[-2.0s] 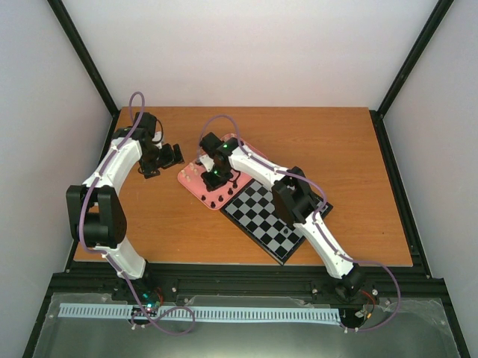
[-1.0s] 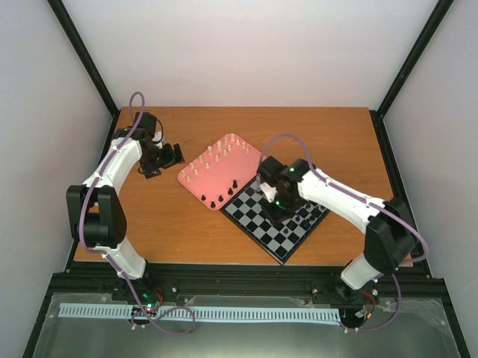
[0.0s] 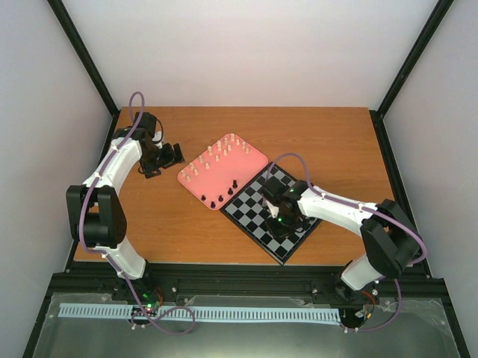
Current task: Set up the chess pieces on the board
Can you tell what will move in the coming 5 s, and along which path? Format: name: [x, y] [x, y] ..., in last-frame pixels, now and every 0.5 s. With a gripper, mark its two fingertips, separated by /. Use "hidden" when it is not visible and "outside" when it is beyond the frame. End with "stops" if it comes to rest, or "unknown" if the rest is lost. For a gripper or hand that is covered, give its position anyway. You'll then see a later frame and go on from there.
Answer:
robot's right gripper: [277, 237]/[278, 236] [280, 237]/[281, 237] [277, 239]/[283, 237] [266, 223]/[275, 218] [216, 188]/[225, 183] [202, 194]/[209, 189] [202, 199]/[209, 195] [203, 199]/[206, 197] [206, 195]/[207, 194] [235, 183]/[236, 182] [268, 228]/[269, 227]

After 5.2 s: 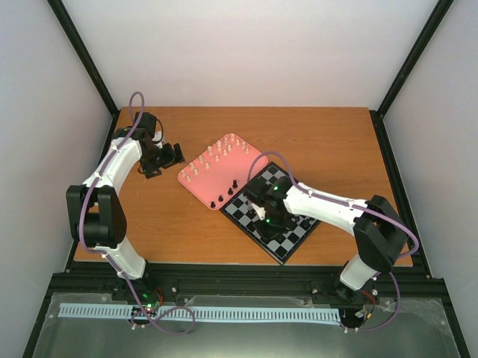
robot's right gripper: [269, 239]/[270, 238] [271, 244]/[272, 243] [272, 246]/[273, 245] [271, 248]/[276, 245] [253, 227]/[263, 221] [232, 184]/[243, 179] [230, 181]/[240, 177] [231, 186]/[239, 183] [233, 182]/[236, 181] [236, 173]/[239, 172] [283, 185]/[286, 185]

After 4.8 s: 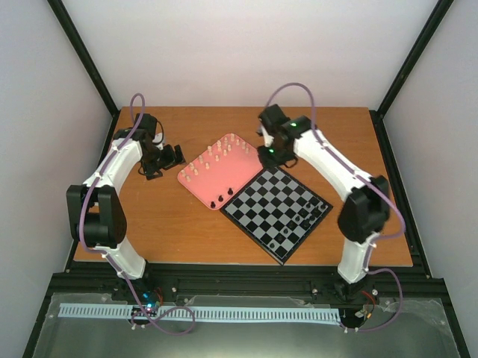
robot's right gripper: [266, 165]/[268, 164] [291, 217]/[294, 217] [292, 230]/[295, 230] [299, 227]/[302, 227] [300, 226]/[303, 226] [299, 225]/[302, 225] [298, 225]/[302, 225] [297, 226]/[303, 226] [294, 219]/[303, 220] [257, 185]/[272, 184] [226, 189]/[240, 185]

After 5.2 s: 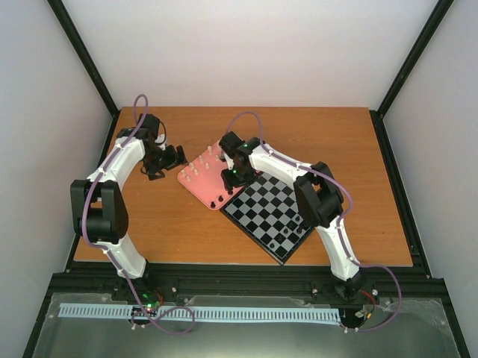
black chess piece: [230, 192] [231, 191] hidden hidden hidden hidden hidden hidden hidden [293, 236] [293, 236]
robot's right gripper: [226, 190]/[237, 186] [229, 190]/[233, 189] [231, 183]/[232, 182] [279, 219]/[281, 218] [293, 237]/[294, 237] [294, 235]/[296, 235] [294, 234]/[296, 234] [292, 235]/[297, 235] [286, 228]/[295, 227] [245, 195]/[260, 192] [217, 192]/[229, 187]

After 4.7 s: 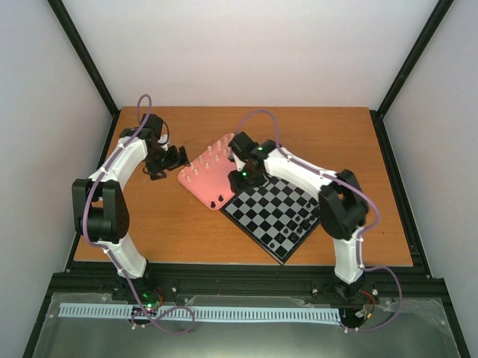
black chess piece: [220, 198] [220, 198] [222, 198] [222, 194] hidden hidden hidden hidden hidden [287, 243] [287, 243]
robot's right gripper: [232, 191]/[246, 187] [216, 195]/[228, 190] [218, 199]/[225, 196] [221, 195]/[222, 195] [241, 189]/[242, 188] [283, 233]/[284, 233] [289, 243]/[290, 242] [287, 240]/[288, 240] [285, 242]/[291, 241] [269, 222]/[280, 219] [223, 201]/[235, 194]

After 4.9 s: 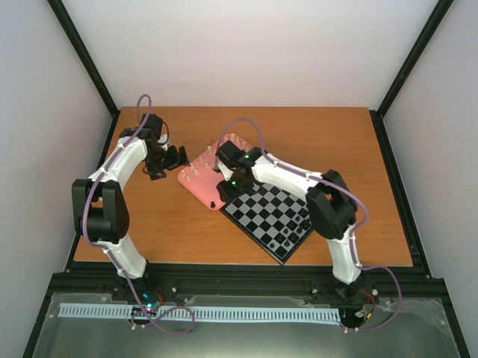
robot's right gripper: [222, 201]/[234, 194] [206, 201]/[217, 194] [208, 205]/[216, 200] [210, 205]/[215, 202] [213, 199]/[214, 198] [246, 202]/[247, 201] [273, 235]/[275, 234] [276, 244]/[278, 243] [279, 247]/[281, 247] stops

